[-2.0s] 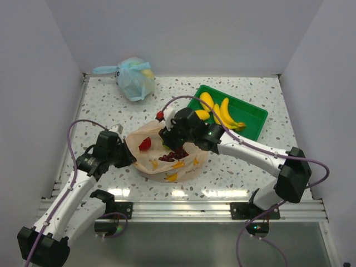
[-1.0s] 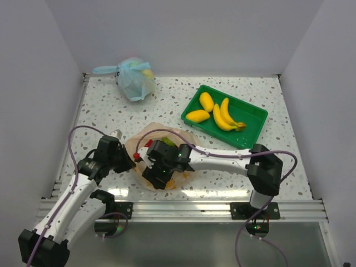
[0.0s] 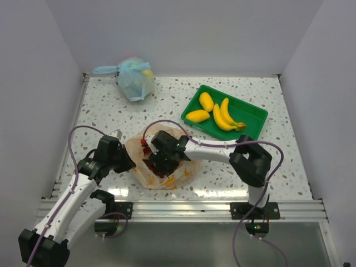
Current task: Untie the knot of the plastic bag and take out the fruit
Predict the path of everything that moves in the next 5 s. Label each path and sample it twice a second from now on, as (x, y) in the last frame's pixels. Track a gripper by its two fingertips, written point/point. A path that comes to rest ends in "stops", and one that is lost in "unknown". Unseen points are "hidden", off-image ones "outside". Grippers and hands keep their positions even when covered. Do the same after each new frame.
bunch of dark red grapes: (165, 166) (162, 158) (149, 139) (162, 114) (219, 103) (239, 109) (242, 114) stops
robot's right gripper: (162, 169)/(166, 163) (161, 156)/(162, 154) (149, 140)/(150, 139) (158, 100)/(160, 99) (227, 90)/(229, 90) (240, 103)/(245, 103) (222, 102)/(240, 99) (171, 117)/(188, 106) (141, 158)/(155, 148) (143, 162)/(157, 157) (143, 168)/(157, 163)

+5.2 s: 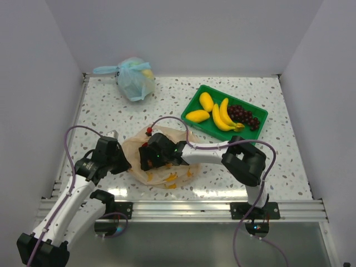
orange banana-print plastic bag: (162, 156) (162, 156) (162, 155) (162, 155) (163, 150) (161, 140) (160, 138) (158, 141) (155, 143) (155, 146) (155, 147)
dark maroon apple: (148, 164) (150, 160) (151, 159) (151, 155) (146, 144) (136, 142) (143, 126) (155, 106) hidden (244, 133) (244, 134)
green lime: hidden hidden hidden hidden (169, 149) (165, 155) (161, 153) (157, 152) (156, 153) stops
bright red round fruit: (147, 147) (147, 148) (147, 149) (147, 149) hidden (156, 151) (152, 145) (149, 141) stops
robot's left gripper: (130, 166)/(130, 166) (130, 166)/(130, 166) (130, 166)/(130, 166) (130, 166)/(130, 166) (131, 165)/(131, 165) (129, 154)/(129, 154) (119, 130)/(119, 130) (108, 133)/(108, 133) (117, 145)/(117, 145) (121, 148)/(121, 148) (122, 148)/(122, 148)
robot's right gripper: (142, 167)/(157, 162) (146, 155)/(162, 150) (144, 158)/(160, 153) (146, 158)/(159, 152) (139, 147)/(149, 137) (130, 156)/(137, 148) (131, 151)/(136, 139) (175, 92)/(190, 81) (234, 117)/(251, 120) (238, 127)/(255, 133) (203, 107)/(222, 104)

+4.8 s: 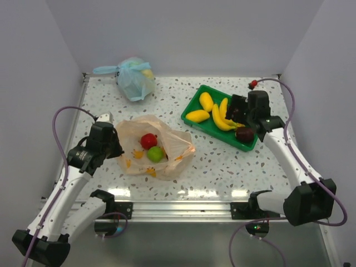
orange banana-print plastic bag: (155, 147) (155, 147) (157, 147) (162, 149) (158, 147) (160, 146) stops
small dark brown fruit: (169, 154) (169, 154) (172, 155) (172, 153) (158, 152) (163, 151) (164, 152) (164, 151) (162, 151) (159, 141) hidden
green lime: (155, 154) (155, 154) (155, 154) (157, 152) (143, 154) (148, 152) stops
bright red round fruit: (149, 141) (149, 141) (150, 141) (149, 142) (138, 144) (142, 142) stops
robot's left gripper: (121, 148)/(121, 148) (122, 148)/(122, 148) (122, 150)/(122, 150) (126, 155)/(126, 155) (127, 156)/(127, 156) (132, 152)/(132, 152) stops
robot's right gripper: (227, 113)/(246, 117) (154, 128)/(169, 109) (177, 149)/(184, 140) (187, 154)/(189, 154) (169, 152)/(175, 148) (169, 140)/(183, 128) (155, 153)/(164, 143) (159, 154)/(168, 145) (160, 156)/(168, 149) (155, 144)/(163, 135) (196, 110)/(208, 107)

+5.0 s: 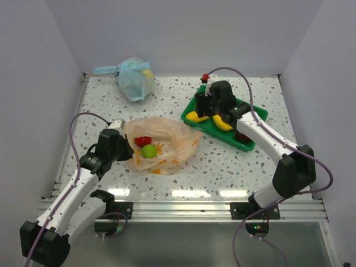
green lime: (149, 151) (149, 151) (149, 151) (149, 151) (150, 150) (154, 146) (164, 130) (198, 116) (207, 112) hidden (207, 112)
robot's right gripper: (197, 110)/(208, 107) (203, 122)/(220, 119) (181, 121)/(197, 115) (141, 151)/(154, 143) (141, 152)/(155, 146) (148, 153)/(158, 148) (159, 129)/(170, 122) (200, 111)/(212, 111) (201, 111)/(218, 110) (168, 120)/(185, 115) (142, 148)/(157, 144)

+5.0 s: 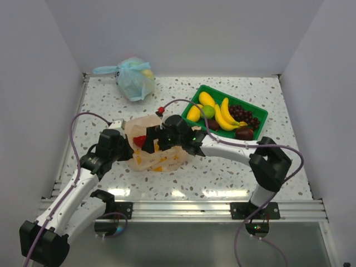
orange banana-print plastic bag: (160, 142) (159, 141) (157, 140) (157, 140) (157, 140) (157, 140) (157, 140) (156, 140) (139, 141) (131, 147) (128, 148)
bright red round fruit: (141, 140) (141, 139) (146, 135) (160, 123) (175, 111) (222, 125) (232, 130) stops
robot's left gripper: (133, 151)/(133, 151) (134, 151)/(134, 151) (135, 152)/(135, 152) (135, 152)/(135, 152) (135, 152)/(135, 152) (135, 152)/(135, 152) (135, 152)/(135, 152) (133, 154)/(133, 154) (111, 147)/(114, 146) (91, 150)/(112, 142) (54, 154)/(74, 143)
robot's right gripper: (143, 148)/(157, 143) (135, 139)/(151, 138) (133, 138)/(147, 138) (139, 144)/(151, 142) (158, 124)/(170, 121) (218, 119)/(231, 122) (228, 124)/(246, 130) (237, 104)/(257, 110) (265, 108)/(289, 114) (276, 121)/(302, 126) (287, 135)/(315, 141)

